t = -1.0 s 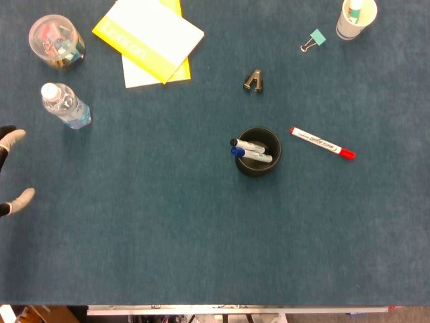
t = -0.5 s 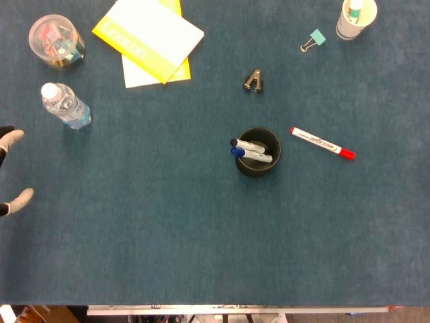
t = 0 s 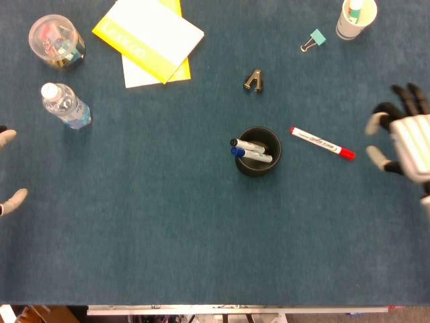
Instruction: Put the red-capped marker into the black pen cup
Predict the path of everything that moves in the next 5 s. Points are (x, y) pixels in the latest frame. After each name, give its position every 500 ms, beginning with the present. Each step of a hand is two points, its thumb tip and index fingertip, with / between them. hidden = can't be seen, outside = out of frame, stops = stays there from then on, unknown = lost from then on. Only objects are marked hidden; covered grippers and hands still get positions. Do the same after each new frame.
red-capped white marker: (322, 143) (322, 143) (322, 143) (322, 143) (322, 143) (322, 143) (318, 149) (318, 151) (315, 151) (312, 144) (296, 142)
left robot hand: (26, 191)/(15, 133) (24, 192)/(11, 134) (21, 192)/(10, 134) (17, 192)/(4, 134) (16, 192)/(3, 133) (13, 192)/(0, 134) stops
right robot hand: (369, 149)/(369, 132) (334, 137)/(331, 123) (319, 139)/(312, 125) (309, 144)/(301, 127) (310, 149)/(303, 127) (304, 142)/(301, 130) (296, 152)/(293, 140) (300, 154)/(295, 139) (295, 155)/(290, 142) (294, 152)/(290, 142) (284, 150)/(281, 140)

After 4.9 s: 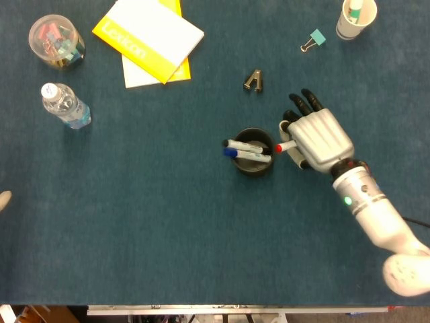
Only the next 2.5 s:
red-capped white marker: (301, 141) (276, 144) (252, 157) stops
blue and white marker: (247, 155) (252, 152) (253, 152) (254, 149) stops
black and white marker: (244, 147) (250, 144) (251, 143) (253, 140) stops
right robot hand: (288, 149)/(286, 139) (270, 153)/(265, 141) (248, 163)/(243, 151) (253, 170)/(237, 135) (323, 151)/(309, 114) (374, 135)/(364, 102)

